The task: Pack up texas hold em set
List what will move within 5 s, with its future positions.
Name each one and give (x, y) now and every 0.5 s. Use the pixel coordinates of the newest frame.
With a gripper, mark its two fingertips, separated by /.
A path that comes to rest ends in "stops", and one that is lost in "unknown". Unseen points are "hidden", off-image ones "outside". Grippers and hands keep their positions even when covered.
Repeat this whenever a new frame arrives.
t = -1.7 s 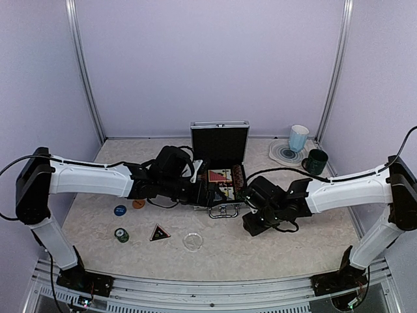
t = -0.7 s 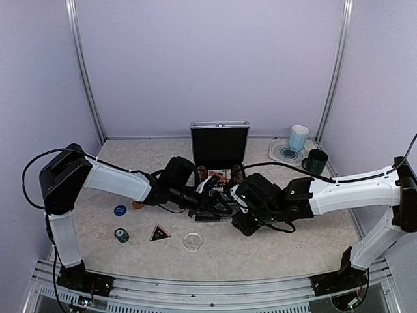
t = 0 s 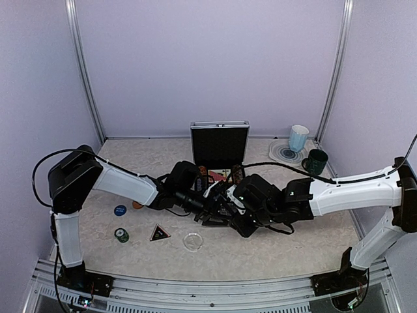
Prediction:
green poker chip stack: hidden hidden hidden (242, 173) (243, 188) (242, 195) stops
robot's left gripper: (228, 223)/(236, 218) (232, 222)/(236, 219) (236, 219)/(236, 218) (239, 189)/(239, 189) (249, 185)/(249, 185) (241, 198)/(241, 199) (242, 197)/(242, 197) (242, 194)/(242, 199) (241, 185)/(243, 199) (223, 157)/(236, 180) (166, 163)/(190, 174)
robot's right gripper: (230, 225)/(239, 216) (228, 224)/(238, 216) (227, 225)/(240, 213) (236, 201)/(259, 186) (261, 194)/(286, 191) (268, 197)/(293, 197) (267, 199)/(292, 199) (264, 200)/(290, 199) (264, 200)/(289, 198) (260, 199)/(286, 196) (250, 196)/(276, 192)

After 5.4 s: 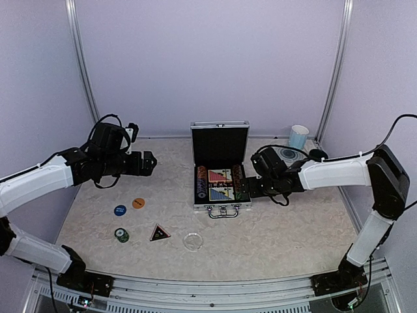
green poker chip stack: (121, 235) (121, 235) (121, 235) (121, 235) (121, 235) (121, 235) (121, 235) (121, 235) (124, 233) (129, 230) hidden
robot's left gripper: (132, 161)/(156, 162) (129, 170)/(153, 169) (115, 192)/(139, 188) (110, 218)/(135, 213) (112, 236)/(136, 229) (113, 242)/(134, 236) (116, 241)/(132, 236) (119, 240)/(129, 237) (120, 239)/(130, 237) (134, 229)/(144, 226) (159, 210)/(169, 208)
robot's right gripper: (241, 190)/(265, 187) (239, 193)/(262, 190) (241, 177)/(265, 174) (242, 184)/(266, 180) (242, 187)/(266, 183) (243, 186)/(266, 183) (243, 186)/(266, 183) (243, 186)/(266, 183) (244, 188)/(267, 184) (244, 186)/(268, 182) (245, 185)/(269, 181)

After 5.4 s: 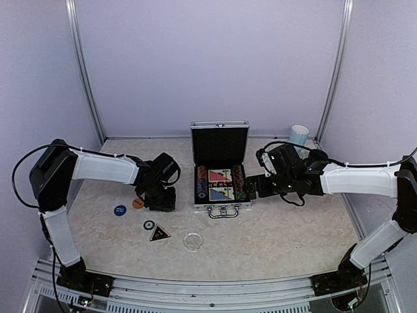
robot's left gripper: (164, 209)/(174, 208) (169, 210)/(179, 212) (187, 204)/(197, 208) (200, 209)/(210, 214) (207, 208)/(218, 213) (210, 210)/(220, 214) (209, 212)/(219, 216) (210, 213)/(220, 218) (209, 214)/(219, 220) (207, 215)/(217, 222) (207, 216)/(216, 222)
robot's right gripper: (243, 188)/(266, 184) (235, 188)/(256, 186) (224, 186)/(240, 190) (226, 191)/(234, 202) (220, 193)/(225, 204) (215, 198)/(218, 208) (212, 200)/(214, 209) (210, 204)/(212, 212) (210, 207)/(211, 213) (208, 210)/(209, 215) (208, 211)/(209, 215)

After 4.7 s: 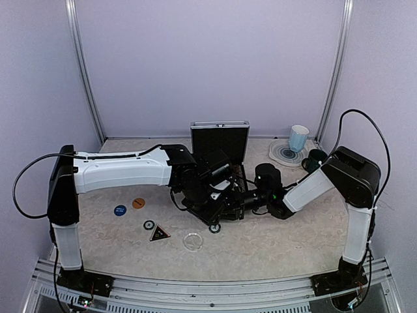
green poker chip stack: hidden hidden hidden (211, 183) (212, 174) (200, 190) hidden hidden hidden hidden (202, 193)
robot's left gripper: (207, 216)/(216, 222) (207, 216)/(216, 222) (201, 204)/(225, 218) (176, 174)/(202, 179) (138, 169)/(161, 166) (136, 175)/(158, 171) (136, 182)/(158, 178) (137, 183)/(158, 179) stops
robot's right gripper: (208, 211)/(209, 215) (208, 211)/(209, 215) (210, 209)/(211, 213) (214, 191)/(216, 194) (209, 168)/(212, 168) (198, 187)/(200, 182) (199, 195)/(200, 189) (199, 195)/(200, 189) (197, 200)/(198, 194) (198, 201)/(199, 190) (200, 202)/(204, 179)

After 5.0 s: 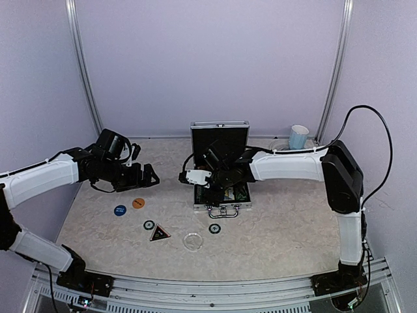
robot's left gripper: (137, 185)/(158, 181) (138, 198)/(161, 198) (139, 198)/(163, 199) (140, 196)/(164, 196) (141, 194)/(165, 193) (139, 191)/(163, 190) (139, 191)/(163, 190) (140, 190)/(164, 189) (143, 189)/(166, 187) stops
robot's right gripper: (200, 203)/(204, 180) (201, 190)/(211, 169) (208, 228)/(219, 211) (211, 235)/(222, 219) (211, 235)/(220, 222) (210, 233)/(216, 225) (210, 235)/(217, 225) (211, 233)/(216, 225) (213, 230)/(218, 222) (211, 232)/(218, 220) (212, 236)/(219, 226)

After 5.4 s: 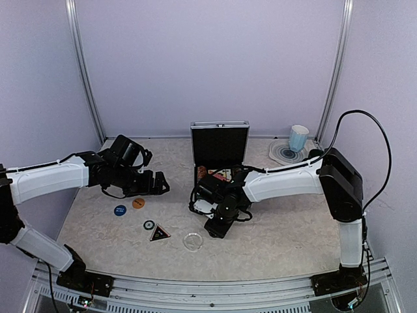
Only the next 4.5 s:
robot's right gripper: (212, 236)/(219, 226) (212, 233)/(217, 226) (211, 231)/(217, 222) (211, 234)/(218, 223) (209, 233)/(215, 223) (207, 229)/(212, 222) (206, 230)/(213, 220) (207, 233)/(214, 222) (208, 231)/(213, 222) (207, 227)/(213, 219)

